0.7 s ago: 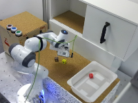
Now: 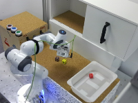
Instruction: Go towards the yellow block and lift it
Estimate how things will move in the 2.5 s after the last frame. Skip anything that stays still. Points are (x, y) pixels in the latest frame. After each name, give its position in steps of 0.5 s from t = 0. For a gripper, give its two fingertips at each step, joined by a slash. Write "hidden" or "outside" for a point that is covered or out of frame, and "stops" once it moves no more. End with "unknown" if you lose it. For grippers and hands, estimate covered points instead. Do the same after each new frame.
white robot gripper: (58, 53)/(64, 54) (59, 54)/(65, 55) (60, 55)/(66, 57) (60, 57)/(66, 60) (60, 59)/(66, 61) (60, 59)/(66, 62)

